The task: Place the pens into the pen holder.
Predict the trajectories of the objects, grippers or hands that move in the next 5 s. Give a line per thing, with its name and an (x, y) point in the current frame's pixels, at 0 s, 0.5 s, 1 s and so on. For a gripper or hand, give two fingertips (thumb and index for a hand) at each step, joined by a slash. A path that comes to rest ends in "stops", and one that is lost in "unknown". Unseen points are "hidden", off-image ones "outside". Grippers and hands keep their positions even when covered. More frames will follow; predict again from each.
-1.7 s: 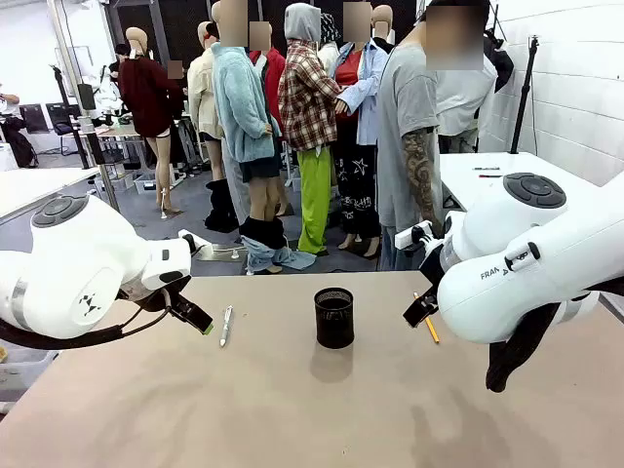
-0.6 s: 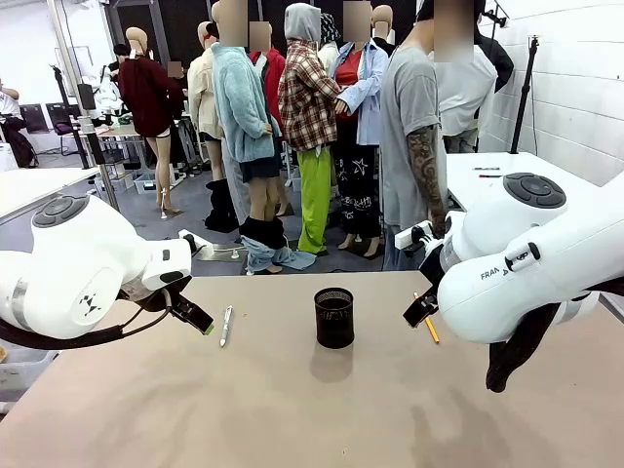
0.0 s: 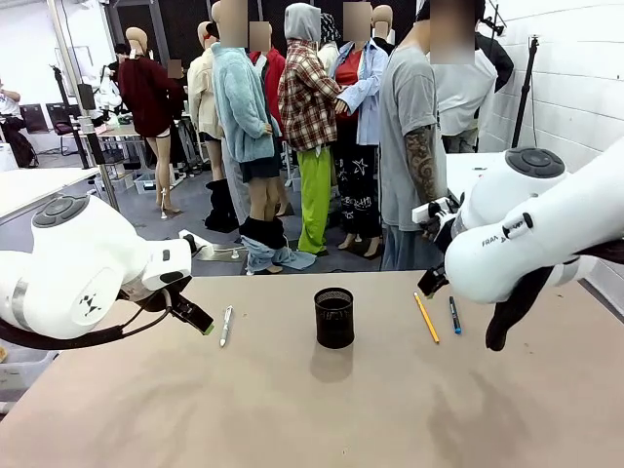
black and blue pen: (454, 315) (454, 315) (454, 315) (454, 315) (455, 316) (456, 316) (443, 287) (393, 247) (354, 247) (328, 257) (318, 270)
hand on the left: (449, 246)/(445, 257) (448, 245)/(444, 257) (469, 205)/(471, 214) (507, 169)/(515, 175) (521, 171)/(530, 178) (519, 169)/(526, 177) outside outside outside outside (479, 140)/(484, 145)
robot's right gripper: (459, 277)/(426, 295) (472, 284)/(441, 300) (472, 298)/(441, 311) (476, 307)/(444, 317) (468, 314)/(451, 319) (458, 317)/(454, 319) (451, 296)/(448, 298) (392, 244)/(390, 245) (350, 245)/(349, 246) (326, 262)/(325, 263) (315, 271)/(315, 272)

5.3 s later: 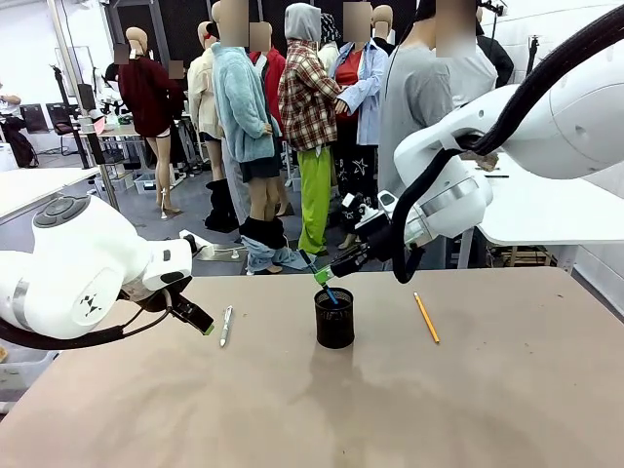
black and blue pen: (319, 277) (320, 287) (322, 304) (327, 310) stops
red pen with white end: (487, 169) (487, 169) (487, 169) (487, 169) hidden hidden hidden hidden hidden hidden (484, 134)
black pen: (493, 176) (493, 176) hidden hidden hidden (479, 133) hidden hidden hidden (479, 134) (481, 136)
hand on the left: outside outside (474, 123)/(481, 129) outside outside (474, 130)/(482, 135) (473, 132)/(481, 137) outside (484, 128)/(490, 135) (513, 135)/(522, 141) (487, 119)/(493, 127)
hand on the right: (481, 166)/(490, 171) (479, 174)/(488, 179) (478, 175)/(486, 179) outside outside outside outside outside outside (478, 125)/(486, 128) (480, 127)/(485, 136)
robot's right gripper: (317, 279)/(317, 280) (320, 289)/(319, 290) (321, 298)/(320, 301) (331, 276)/(328, 286) (376, 233)/(368, 242) (424, 243)/(408, 254) (429, 258)/(410, 266) (432, 278)/(412, 287) (438, 299)/(418, 308) (439, 316)/(418, 323) (435, 319)/(416, 325)

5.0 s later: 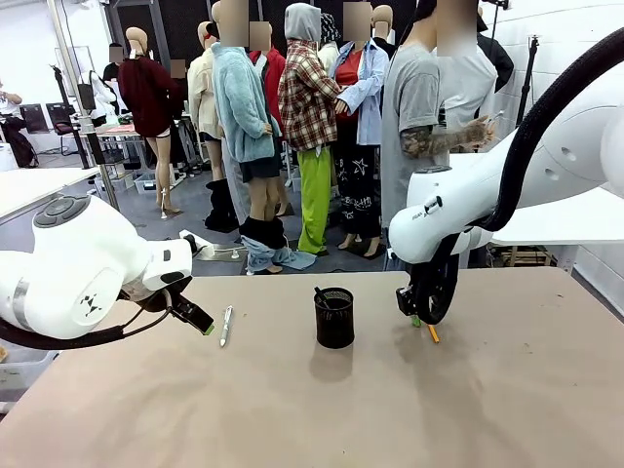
long yellow pencil: (426, 318) (425, 318) (417, 302) (388, 257) (351, 235) (331, 243) (316, 251) (316, 265) (316, 279) (315, 284) (311, 290)
short yellow pencil: (489, 125) (488, 130) (487, 130) hidden hidden hidden hidden hidden (392, 155) (358, 152) (297, 158)
red pen with white end: (484, 134) (484, 137) (484, 137) hidden hidden hidden hidden hidden (392, 157) (359, 159) (300, 166)
black pen: (481, 136) (481, 138) (481, 138) hidden hidden hidden hidden hidden (391, 160) (362, 162) (305, 169)
hand on the left: (487, 119)/(493, 127) (487, 128)/(492, 135) (487, 130)/(492, 137) outside (438, 133)/(445, 140) (429, 138)/(435, 145) (418, 142)/(425, 150) (405, 147)/(409, 156) (391, 152)/(393, 163) (361, 162)/(370, 172) (304, 171)/(314, 180)
hand on the right: (480, 127)/(485, 136) (480, 131)/(486, 139) (480, 133)/(486, 141) outside outside outside outside outside (398, 142)/(383, 158) (377, 203)/(379, 212) (323, 175)/(313, 190)
robot's right gripper: (435, 319)/(416, 325) (427, 320)/(425, 321) (421, 308)/(419, 309) (395, 261)/(393, 261) (352, 237)/(350, 237) (327, 239)/(327, 239) (316, 256)/(315, 255) (319, 271)/(318, 272) (320, 287)/(319, 289) (322, 293)/(321, 296) (327, 282)/(322, 290)

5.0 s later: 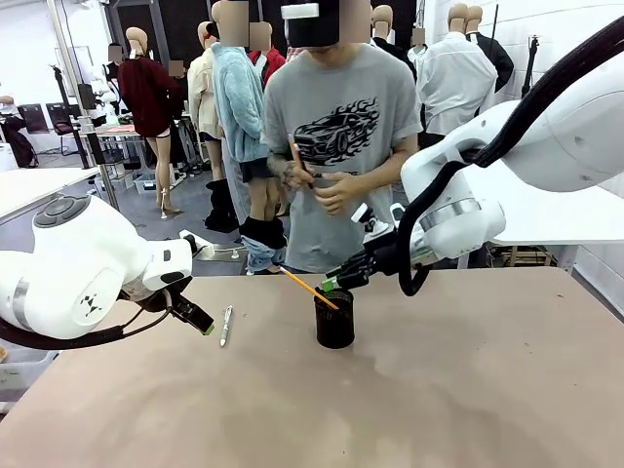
short yellow pencil: (297, 158) (284, 161) (272, 165) (271, 168) (281, 171) (299, 170) (318, 169) (338, 175) (340, 175) (335, 176) (330, 176)
red pen with white end: (300, 166) (288, 170) (277, 173) (276, 176) (283, 179) (301, 179) (318, 178) (337, 183) (340, 186) (336, 189) (332, 191)
black pen: (305, 169) (292, 172) (281, 176) (279, 178) (286, 180) (303, 181) (320, 181) (340, 186) (345, 190) (341, 192) (337, 194)
hand on the left: (304, 171)/(314, 180) (292, 174)/(300, 184) (282, 178)/(289, 187) (277, 179)/(284, 189) (283, 176)/(287, 186) (299, 173)/(304, 182) (316, 171)/(322, 179) (336, 174)/(342, 181) (339, 177)/(348, 188) (335, 179)/(344, 193) (330, 182)/(341, 198)
hand on the right: (323, 175)/(313, 190) (325, 183)/(316, 196) (325, 188)/(316, 199) (311, 183)/(303, 195) (286, 163)/(278, 183) (300, 165)/(287, 178) (314, 167)/(296, 173) (335, 170)/(318, 176) (345, 167)/(343, 191) (361, 181)/(355, 204) (377, 194)/(366, 217)
robot's left gripper: (209, 330)/(180, 312) (209, 330)/(180, 311) (209, 330)/(180, 311) (209, 330)/(180, 311) (209, 330)/(180, 311) (209, 330)/(180, 311) (219, 319)/(189, 305) (233, 322)/(201, 312) (244, 325)/(211, 318) (242, 333)/(214, 328) (230, 334)/(217, 331)
robot's right gripper: (327, 282)/(322, 290) (366, 235)/(360, 244) (430, 237)/(419, 245) (478, 255)/(464, 264) (515, 244)/(485, 260) stops

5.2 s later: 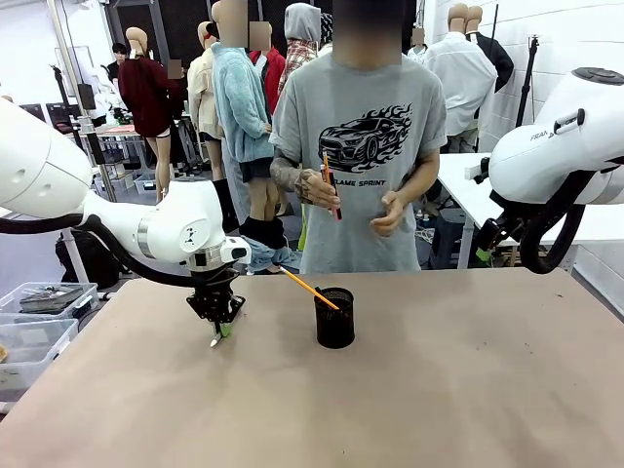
long yellow pencil: (311, 290) (311, 290) (311, 290) (311, 290) (313, 291) (316, 295) (319, 300) stops
white and silver pen: (226, 327) (230, 318) (232, 294) (206, 268) (161, 255) (181, 246) (232, 233) (256, 241) (276, 247) (309, 254) (323, 263)
short yellow pencil: (328, 176) (328, 183) (326, 195) (330, 212) (341, 247) (343, 279) (337, 305) (336, 310) stops
red pen with white end: (331, 192) (330, 201) (328, 216) (332, 235) (338, 267) (340, 293) (337, 314) stops
black pen: (335, 195) (336, 204) (334, 220) (339, 241) (344, 270) (343, 294) (336, 314) stops
hand on the left: (329, 182)/(339, 200) (329, 191)/(340, 210) (327, 206)/(338, 227) (333, 230)/(341, 250) (340, 253)/(342, 281) (339, 243)/(345, 269) (332, 214)/(351, 228) (305, 215)/(310, 224) (280, 260)/(272, 276) (264, 265)/(261, 278) (263, 263)/(260, 277)
hand on the right: (383, 200)/(371, 222) (382, 202)/(370, 222) (385, 205)/(372, 224) (385, 208)/(372, 226) (387, 210)/(374, 227) (390, 213)/(377, 230) (392, 216)/(380, 232) (394, 235)/(390, 250) (386, 262)/(389, 273) (379, 264)/(384, 278) (376, 266)/(380, 280)
robot's left gripper: (226, 334)/(219, 333) (227, 330)/(223, 329) (239, 304)/(236, 303) (209, 277)/(207, 276) (145, 278)/(144, 276) (175, 254)/(174, 252) (235, 243)/(234, 242) (257, 260)/(255, 258) (277, 260)/(275, 258) (316, 269)/(314, 267) (329, 275)/(326, 273)

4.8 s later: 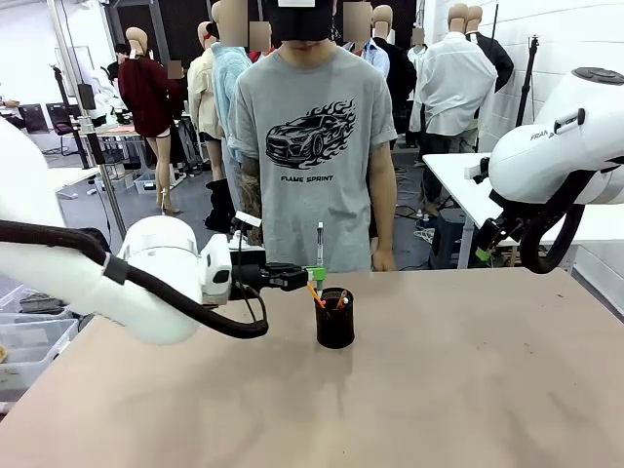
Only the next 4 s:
white and silver pen: (320, 261) (327, 265) (328, 271) (331, 280) (338, 302) stops
hand on the left: (261, 262)/(258, 277) (265, 263)/(262, 278) (275, 265)/(272, 280) (284, 267)/(280, 282) stops
hand on the right: (376, 266)/(381, 280) (374, 266)/(377, 280) (382, 267)/(385, 280) (388, 268)/(391, 281) stops
robot's left gripper: (323, 273)/(321, 272) (331, 275)/(329, 274) (332, 278)/(330, 276) (335, 284)/(331, 282) (336, 277)/(323, 271) (300, 242)/(287, 234) (243, 234)/(230, 222) (204, 266)/(193, 251) (174, 280)/(156, 259)

